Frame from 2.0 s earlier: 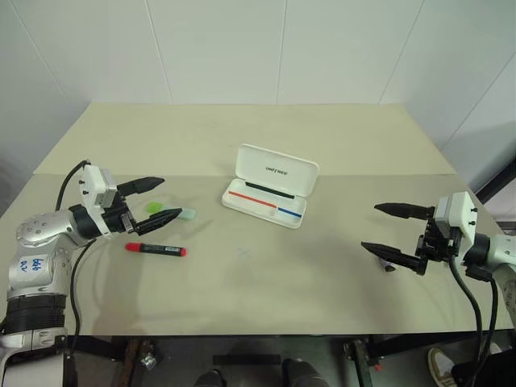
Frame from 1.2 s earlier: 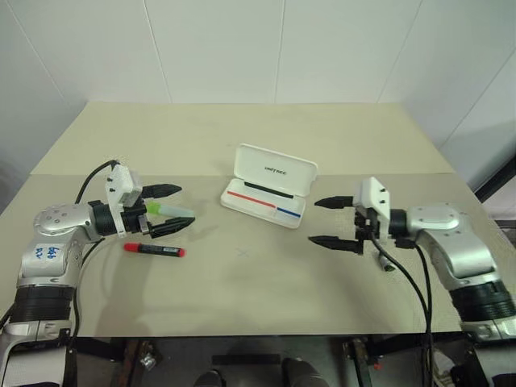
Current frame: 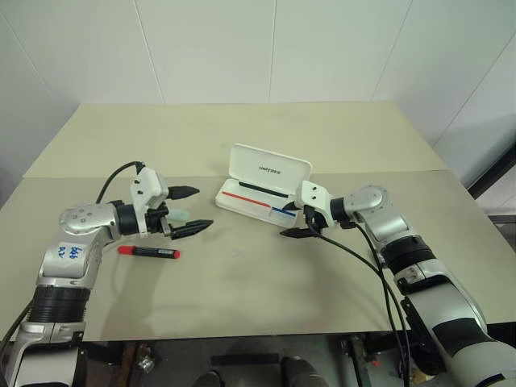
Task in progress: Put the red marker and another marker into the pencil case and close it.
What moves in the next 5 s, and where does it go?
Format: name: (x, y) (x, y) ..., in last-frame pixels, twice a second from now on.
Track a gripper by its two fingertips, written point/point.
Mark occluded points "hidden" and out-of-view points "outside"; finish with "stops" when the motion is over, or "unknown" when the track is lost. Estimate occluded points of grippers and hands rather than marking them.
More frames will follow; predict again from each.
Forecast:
white pencil case: (264, 185) (264, 185) (271, 182) (254, 184) (269, 213) (291, 227) (289, 227) (285, 227) stops
red and black marker: (149, 252) (149, 252) (148, 252) (144, 253) (147, 252) (160, 248) (158, 248) (156, 249) hidden (154, 250) (154, 250)
green highlighter: (164, 213) (164, 213) (164, 213) (160, 214) (163, 214) (175, 210) (174, 210) (172, 210) stops
small dark eraser: (381, 258) (381, 258) hidden (377, 256) (379, 258) (390, 264) (389, 263) (388, 262) stops
left gripper: (200, 191)/(214, 221) (200, 191)/(214, 222) (203, 187)/(217, 218) (203, 185)/(218, 215) (198, 197)/(211, 229) (202, 200)/(215, 231) (202, 200)/(215, 231) (202, 199)/(215, 231) (201, 207)/(213, 239) (174, 211)/(171, 250) (140, 224)/(137, 259)
right gripper: (282, 208)/(280, 233) (284, 214)/(282, 239) (280, 217)/(278, 225) (279, 220)/(277, 227) (298, 251)/(296, 258) (322, 263)/(321, 270) (321, 256)/(322, 276) (318, 247)/(321, 283) (316, 239)/(317, 274) (343, 222)/(337, 255) (351, 208)/(341, 242)

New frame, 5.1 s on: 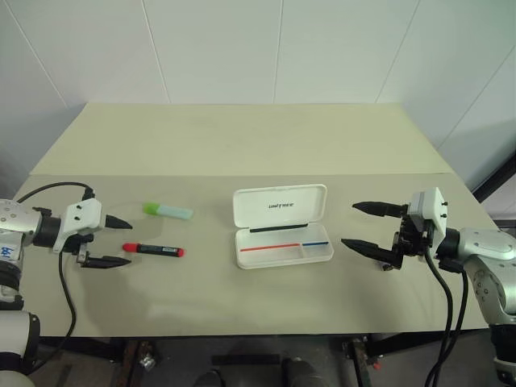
red and black marker: (154, 250) (154, 250) (158, 250) (170, 242) (206, 231) (239, 230) (272, 228) (288, 229) stops
left gripper: (133, 227)/(131, 261) (152, 237)/(148, 269) (157, 245)/(156, 260) (167, 240)/(169, 248) (205, 227)/(205, 237) (236, 227)/(237, 236) (267, 226)/(268, 235) (283, 224)/(285, 238) (290, 218)/(292, 249) (280, 224)/(280, 263) (216, 218)/(214, 256)
right gripper: (352, 206)/(340, 240) (346, 207)/(334, 242) (350, 203)/(337, 239) (351, 205)/(338, 241) (348, 212)/(336, 247) (349, 216)/(335, 251) (350, 220)/(334, 255) (352, 221)/(335, 255) (352, 218)/(334, 253) (349, 214)/(332, 249) (342, 212)/(328, 247)

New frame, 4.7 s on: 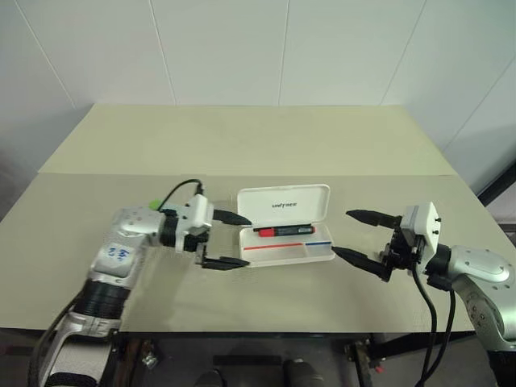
green highlighter: (173, 209) (173, 209) (173, 209) (173, 209) (173, 209) (177, 211) (187, 216) (193, 224) (205, 232) (229, 238) (258, 241)
left gripper: (252, 223)/(250, 263) (191, 214)/(189, 252) (178, 205)/(179, 240) (164, 197)/(169, 228) (164, 193)/(168, 221) (172, 200)/(173, 218) (179, 210)/(181, 221) (184, 220)/(184, 229) (196, 227)/(196, 237) (219, 233)/(219, 242) (248, 236)/(248, 246)
right gripper: (346, 213)/(331, 248) (339, 212)/(326, 247) (339, 214)/(324, 248) (339, 215)/(322, 249) (341, 214)/(323, 248) (344, 212)/(325, 246) (344, 214)/(327, 248) (339, 216)/(323, 251) (332, 220)/(317, 254) (336, 220)/(320, 256) (349, 221)/(335, 259)

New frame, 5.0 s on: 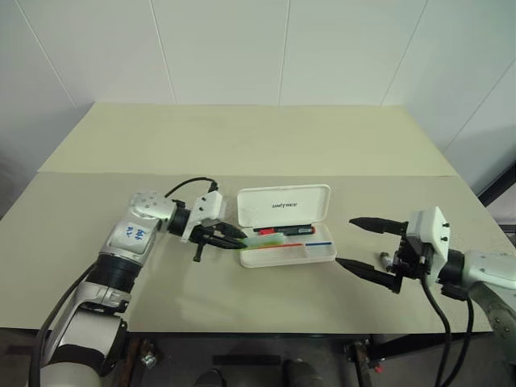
green highlighter: (258, 241) (266, 243) (274, 245) (277, 247) (278, 249) (279, 250) stops
left gripper: (248, 236)/(248, 246) (255, 238)/(256, 247) (263, 239)/(264, 249) (266, 237)/(267, 252) (270, 232)/(269, 258) (274, 231)/(272, 264) (271, 236)/(268, 268) (267, 240)/(265, 272) (267, 243)/(264, 275) (267, 241)/(263, 275) (265, 230)/(258, 268)
right gripper: (349, 221)/(335, 259) (351, 226)/(336, 263) (353, 230)/(337, 268) (353, 231)/(336, 268) (352, 231)/(334, 267) (349, 231)/(331, 267) (349, 229)/(331, 265) (349, 227)/(330, 262) (349, 227)/(330, 261) (353, 229)/(333, 261) (374, 240)/(349, 262)

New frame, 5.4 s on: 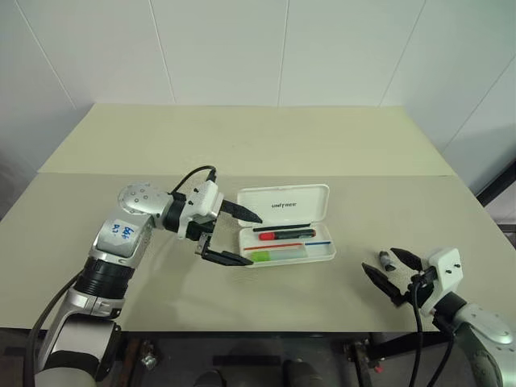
small dark eraser: (388, 261) (388, 260) (385, 252) (358, 241) (326, 239) (319, 244) (316, 251) stops
left gripper: (263, 222)/(254, 263) (260, 220)/(251, 261) (260, 219)/(251, 260) (257, 220)/(248, 262) (249, 224)/(241, 265) (244, 227)/(237, 268) (245, 224)/(240, 265) (244, 220)/(242, 252) (239, 213)/(238, 225) (228, 192)/(228, 195) (226, 177)/(227, 180)
right gripper: (391, 248)/(362, 263) (394, 255)/(372, 263) (386, 249)/(376, 253) (359, 237)/(352, 244) (326, 234)/(322, 245) (319, 234)/(317, 249) (315, 226)/(316, 253) (328, 213)/(327, 250) (346, 209)/(340, 246) (343, 205)/(337, 244) (339, 207)/(333, 246)

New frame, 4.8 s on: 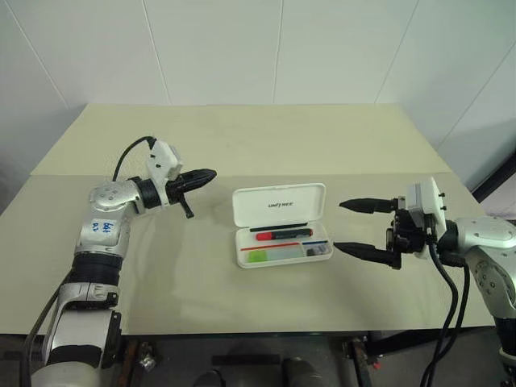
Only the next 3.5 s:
white pencil case: (281, 226) (285, 226) (285, 226) (285, 226) (289, 237) (291, 243) stops
left gripper: (216, 171)/(217, 174) (242, 185)/(243, 189) (244, 182)/(244, 185) (244, 188)/(244, 191) (259, 207)/(259, 210) (268, 242)/(267, 245) (275, 248)/(274, 251) (274, 242)/(273, 245)
right gripper: (339, 205)/(333, 244) (339, 210)/(332, 249) (339, 210)/(332, 249) (339, 210)/(332, 249) (340, 211)/(332, 250) (340, 211)/(331, 250) (338, 215)/(326, 253) (337, 218)/(324, 254)

